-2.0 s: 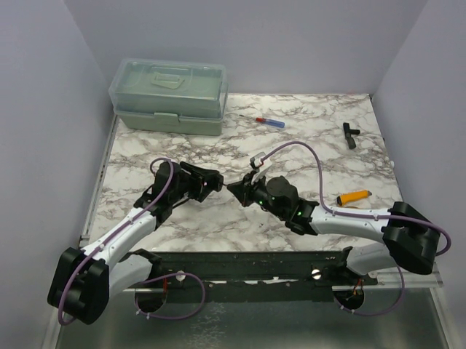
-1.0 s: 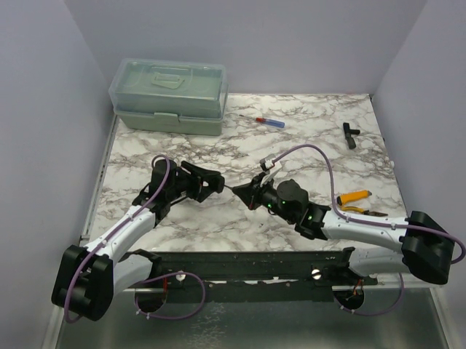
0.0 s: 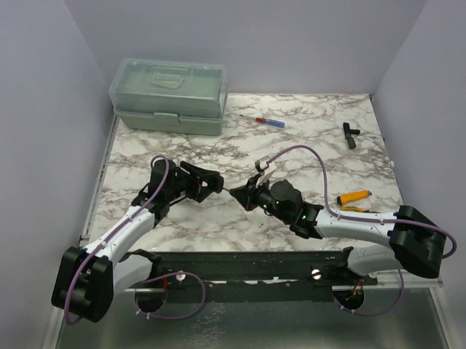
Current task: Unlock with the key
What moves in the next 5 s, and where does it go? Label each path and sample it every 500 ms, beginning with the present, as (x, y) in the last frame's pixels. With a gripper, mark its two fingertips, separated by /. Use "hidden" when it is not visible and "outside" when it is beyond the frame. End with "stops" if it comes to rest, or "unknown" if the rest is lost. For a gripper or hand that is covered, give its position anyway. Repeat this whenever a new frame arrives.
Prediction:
black-headed key: (229, 190) (229, 190) (227, 188) (225, 187) (221, 184) (220, 180) (221, 180) (221, 182) (222, 182) (220, 180) (220, 178)
robot's left gripper: (216, 186)/(218, 173) (215, 186)/(218, 173) (215, 186)/(218, 173) (214, 186)/(217, 173) (211, 182)/(212, 170) (212, 178)/(213, 166) (213, 178)/(214, 166) (215, 180)/(216, 168) (216, 182)/(217, 169) (214, 179)/(215, 167) (214, 177)/(215, 165)
robot's right gripper: (232, 190)/(232, 190) (232, 189)/(232, 189) (230, 188)/(230, 187) (228, 187)/(228, 187) (223, 184)/(224, 184) (221, 180)/(221, 180) (222, 180)/(222, 180) (222, 182)/(222, 182) (221, 182)/(221, 182) (221, 177)/(221, 177) (220, 176)/(221, 176)

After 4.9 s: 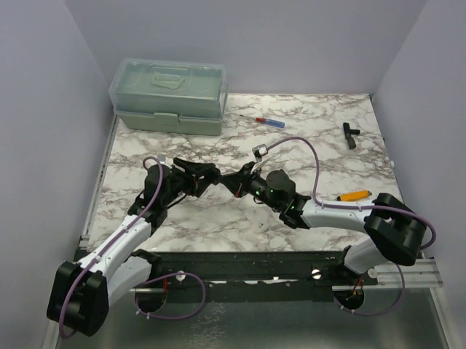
black padlock: (209, 174) (211, 171) (211, 167) (218, 171) (224, 176) (226, 178) (228, 179) (231, 181) (233, 182) (230, 182) (227, 181)
black-headed key: (219, 178) (221, 176) (222, 174) (230, 181) hidden hidden hidden hidden hidden hidden hidden
robot's left gripper: (213, 178)/(215, 166) (215, 175)/(217, 163) (215, 170)/(218, 160) (222, 175)/(225, 166) (227, 181)/(230, 172) (227, 181)/(230, 171) (226, 180)/(229, 170) (223, 181)/(226, 167) (221, 183)/(224, 174) (224, 181)/(225, 176) (223, 184)/(224, 181)
robot's right gripper: (220, 177)/(220, 177) (222, 176)/(222, 176) (223, 173)/(223, 173) (223, 185)/(230, 178) (223, 187)/(238, 173) (216, 181)/(227, 173) (218, 176)/(224, 172) (226, 182)/(232, 178) (232, 189)/(236, 183) (231, 191)/(234, 186) (227, 178)/(232, 174)

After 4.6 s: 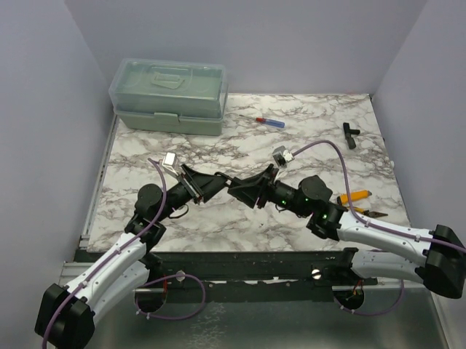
black padlock: (229, 182) (227, 180) (225, 179) (222, 179) (221, 180) (218, 182) (224, 177) (234, 174) (233, 181) stops
robot's left gripper: (224, 182)/(225, 177) (223, 184)/(224, 183) (224, 184)/(224, 184) (225, 180)/(225, 180) (223, 176)/(223, 176) (215, 171)/(215, 170) (211, 173)/(212, 173) (213, 178)/(217, 174) (220, 172)/(223, 167) (223, 165)/(224, 164) (218, 169)/(219, 168)
robot's right gripper: (229, 188)/(233, 184) (228, 179)/(232, 175) (226, 178)/(230, 174) (220, 185)/(224, 181) (219, 186)/(223, 182) (214, 185)/(216, 184) (226, 170)/(227, 171) (231, 174)/(232, 174) (230, 182)/(232, 182) (229, 182)/(231, 182) (226, 184)/(227, 185)

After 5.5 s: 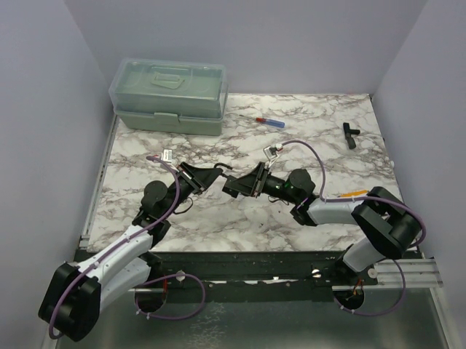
black padlock: (229, 182) (228, 182) (227, 186) (227, 190) (234, 192) (234, 184) (228, 177) (222, 176) stops
black-headed key: hidden hidden hidden (239, 200) (245, 202) (245, 193) (239, 184) (235, 180) stops
robot's left gripper: (219, 169)/(221, 168) (221, 169)/(222, 168) (220, 175)/(221, 174) (220, 181)/(221, 180) (227, 181)/(228, 181) (227, 173)/(228, 172) (214, 164)/(219, 159) (202, 165)/(212, 157) (165, 177)/(181, 164) (147, 212)/(164, 193) (143, 216)/(157, 195)
robot's right gripper: (226, 185)/(226, 186) (225, 186)/(226, 186) (230, 189)/(232, 192) (245, 201)/(251, 203) (256, 202)/(265, 203) (258, 202)/(268, 203) (258, 202)/(270, 203) (259, 200)/(271, 201) (259, 195)/(273, 194) (257, 196)/(272, 195) (261, 198)/(275, 197)

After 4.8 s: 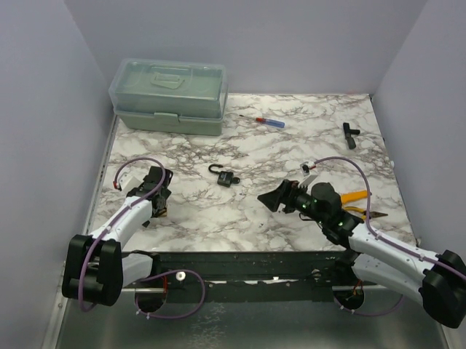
brass padlock: (159, 205) (159, 205) (160, 207) (173, 203) (211, 198) (254, 195) (267, 194) (267, 195) (266, 195) stops
robot's left gripper: (144, 217)/(159, 197) (145, 217)/(159, 196) (150, 221)/(161, 203) (156, 215)/(162, 205) (209, 207)/(214, 198) (251, 204)/(257, 195) (261, 208)/(272, 190) (246, 198)/(261, 189) (245, 195)/(254, 193) (247, 196)/(253, 195) (252, 201)/(257, 201)
robot's right gripper: (259, 195)/(273, 195) (262, 199)/(276, 198) (264, 199)/(278, 198) (267, 198)/(282, 198) (285, 191)/(304, 194) (290, 192)/(309, 197) (289, 193)/(309, 198) (277, 197)/(295, 203) (275, 202)/(281, 204) (273, 204)/(276, 205) (274, 193)/(277, 193)

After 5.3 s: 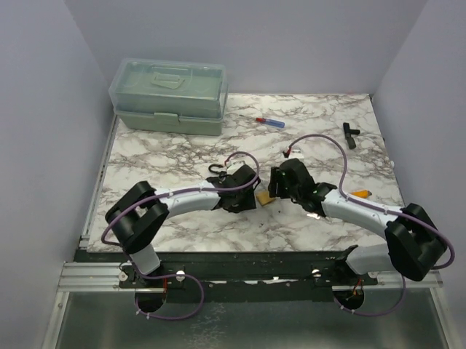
brass padlock: (264, 193) (264, 193) (264, 193) (264, 193) (264, 193) (263, 192) (261, 192) (257, 191) (252, 190) (247, 188) (246, 186)
robot's left gripper: (242, 208)/(253, 206) (206, 192)/(233, 188) (174, 195)/(202, 192) (173, 191)/(202, 189) (171, 189)/(200, 186) (174, 191)/(202, 188) (198, 195)/(223, 191) (218, 199)/(237, 191) (235, 196)/(246, 185) (245, 191)/(252, 183) (252, 188)/(253, 186)
robot's right gripper: (268, 187)/(284, 186) (252, 193)/(272, 185) (255, 206)/(274, 197) (256, 205)/(273, 197) (256, 205)/(272, 197) (259, 203)/(271, 197) (262, 200)/(274, 194) (259, 203)/(271, 197) (251, 198)/(261, 192) (248, 198)/(257, 192) (246, 196)/(255, 190)

